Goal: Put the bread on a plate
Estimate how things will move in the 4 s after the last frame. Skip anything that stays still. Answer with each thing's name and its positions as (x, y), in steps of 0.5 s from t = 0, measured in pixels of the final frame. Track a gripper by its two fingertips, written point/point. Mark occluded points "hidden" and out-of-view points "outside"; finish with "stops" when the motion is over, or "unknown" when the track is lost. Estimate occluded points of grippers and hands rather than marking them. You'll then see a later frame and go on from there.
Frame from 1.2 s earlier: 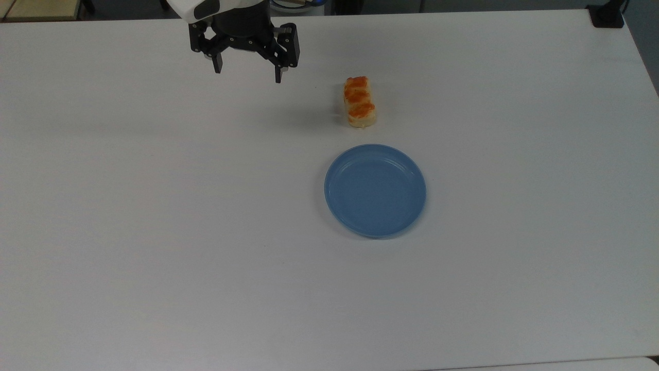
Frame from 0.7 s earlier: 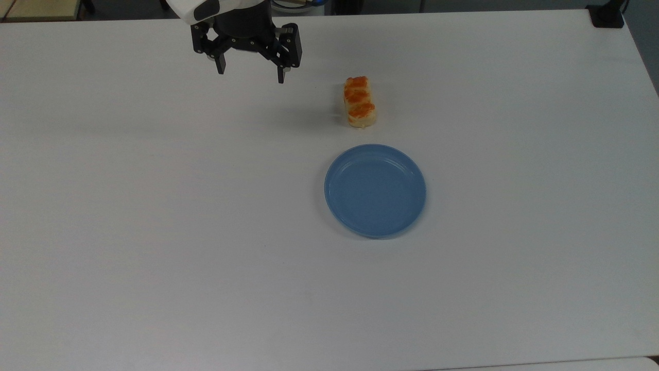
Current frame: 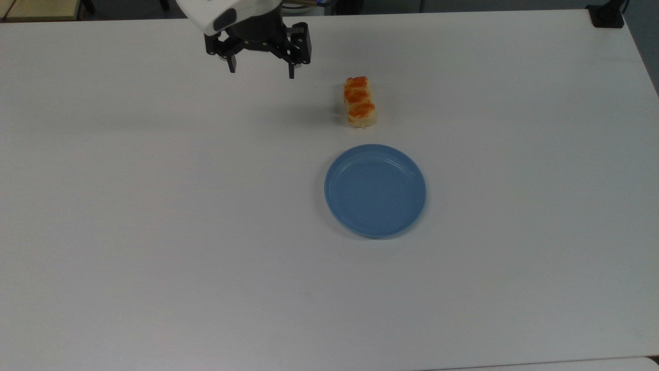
golden bread roll: (359, 102) (359, 102) (359, 102) (359, 104) (365, 117) (373, 162) (376, 194) (376, 200) (376, 200)
gripper: (235, 71)/(289, 76) (303, 86)/(351, 84) (338, 94)/(380, 92) (340, 106)/(373, 104) (357, 122)/(369, 122) (366, 169)/(382, 169) (362, 196)/(394, 197) (348, 178)/(397, 181) (275, 82)/(330, 91)

